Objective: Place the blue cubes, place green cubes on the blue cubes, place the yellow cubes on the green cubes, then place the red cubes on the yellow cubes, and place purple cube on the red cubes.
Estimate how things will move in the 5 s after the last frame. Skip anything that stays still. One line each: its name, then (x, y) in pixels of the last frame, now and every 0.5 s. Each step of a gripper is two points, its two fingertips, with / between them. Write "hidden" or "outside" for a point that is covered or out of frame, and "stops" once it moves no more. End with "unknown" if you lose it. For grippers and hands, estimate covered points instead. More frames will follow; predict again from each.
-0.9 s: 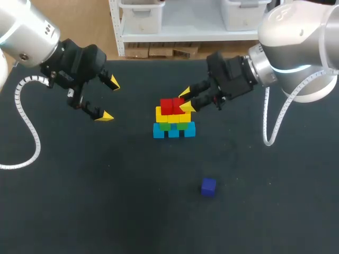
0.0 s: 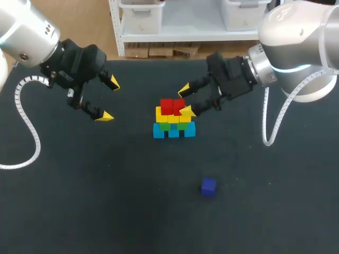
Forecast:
purple cube: (209, 187) (209, 187) (209, 187) (209, 187) (209, 187) (209, 187) (209, 187) (208, 187) (212, 174) (215, 154) (205, 133)
robot's right gripper: (182, 112)/(181, 96) (185, 110)/(184, 87) (202, 111)/(201, 87) (214, 136)/(216, 111) (216, 178)/(221, 150) (216, 200)/(222, 170) (212, 200)/(218, 170) (208, 193)/(211, 179) (207, 186)/(209, 176) (219, 151)/(219, 141) (222, 119)/(221, 109)

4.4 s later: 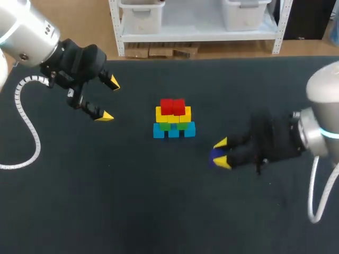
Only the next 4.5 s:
purple cube: (217, 158) (207, 137) (196, 116) (186, 96) (178, 95) (173, 95) (173, 96) stops
robot's right gripper: (216, 160)/(217, 150) (223, 123)/(222, 113) (209, 106)/(207, 97) (186, 98)/(184, 89) (176, 95)/(174, 86) (173, 98)/(171, 89) (173, 99)/(172, 90) stops

